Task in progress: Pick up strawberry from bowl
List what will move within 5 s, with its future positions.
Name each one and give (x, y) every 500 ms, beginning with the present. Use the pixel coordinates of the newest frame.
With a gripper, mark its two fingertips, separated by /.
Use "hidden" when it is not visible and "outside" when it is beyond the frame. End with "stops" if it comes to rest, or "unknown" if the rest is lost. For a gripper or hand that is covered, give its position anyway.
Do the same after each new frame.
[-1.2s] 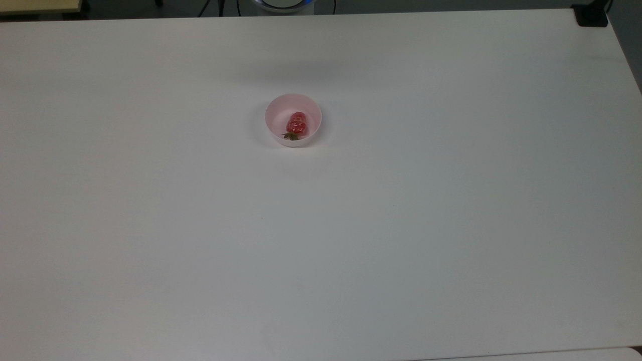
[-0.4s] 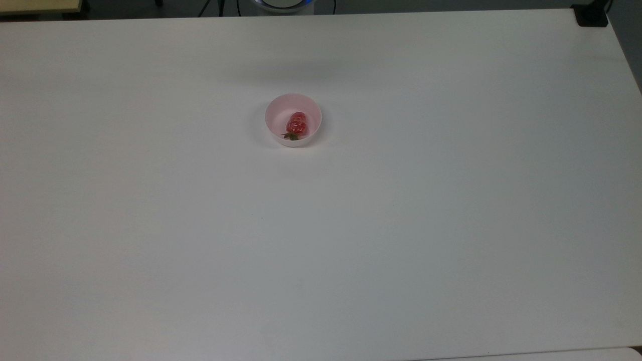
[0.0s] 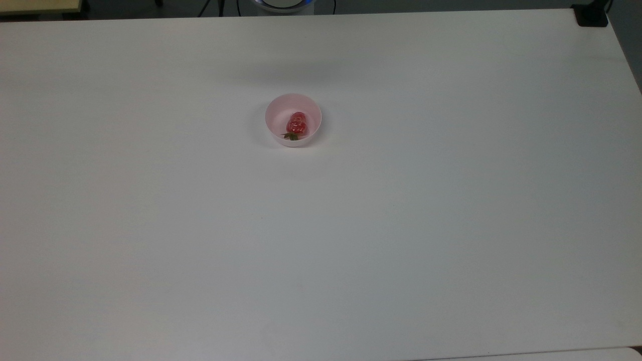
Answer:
red strawberry: (296, 126) (296, 126) (296, 126) (296, 126) (296, 126) (295, 126) (289, 124) (250, 117) (191, 131) (179, 164) (183, 175)
black robot gripper: outside (177, 31)/(238, 24) (254, 80)/(302, 87) (278, 111)/(309, 117) (282, 123)/(310, 128) (277, 127)/(307, 133) (279, 126)/(302, 131) (240, 119)/(264, 124) (180, 133)/(207, 138) (158, 166)/(195, 170) (149, 150)/(200, 154)

